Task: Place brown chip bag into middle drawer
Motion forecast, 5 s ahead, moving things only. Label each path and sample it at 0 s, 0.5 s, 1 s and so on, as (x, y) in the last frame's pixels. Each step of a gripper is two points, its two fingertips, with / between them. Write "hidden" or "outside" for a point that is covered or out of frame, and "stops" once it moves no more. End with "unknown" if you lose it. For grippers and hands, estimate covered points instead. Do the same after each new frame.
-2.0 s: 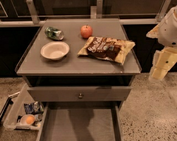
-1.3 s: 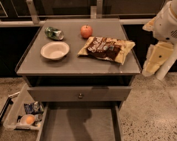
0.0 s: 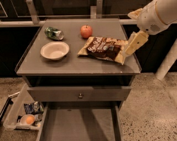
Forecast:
brown chip bag: (107, 49) (107, 49) (107, 49) (107, 50) (107, 50) (107, 49) (107, 48) (106, 48) (106, 47) (109, 48) (111, 48)
robot gripper: (123, 55)/(128, 15) (112, 57)/(117, 21) (106, 58)/(113, 27) (106, 60)/(113, 31) (106, 61)/(113, 34) (106, 58)/(111, 38) (107, 53)/(111, 41) (107, 52)/(110, 42) (107, 50)/(110, 43) (111, 51)/(114, 43) (115, 51)/(118, 43)

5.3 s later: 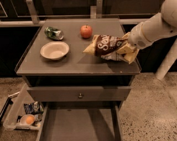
brown chip bag: (113, 48) (118, 51) (125, 58) (119, 74) (113, 91) (105, 108) (104, 115) (103, 115) (100, 117) (96, 120) (94, 120)
robot gripper: (117, 51)/(120, 44) (123, 56)/(125, 47) (130, 64)/(134, 53) (125, 80)/(128, 70) (120, 97)/(123, 86) (112, 114)/(114, 104) (108, 123)/(110, 113) (107, 123)/(109, 113) (105, 124)/(106, 115) (101, 126)/(103, 117) (99, 126)/(101, 118)

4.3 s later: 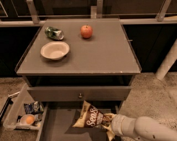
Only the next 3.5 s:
brown chip bag: (97, 119) (95, 120) (93, 121) stops
robot gripper: (102, 125)/(104, 116) (100, 126)/(102, 118) (97, 127)/(99, 119) (96, 127)/(98, 119) (96, 125)/(98, 118) (95, 124)/(98, 117) (94, 127)/(98, 116) (93, 129)/(98, 115)

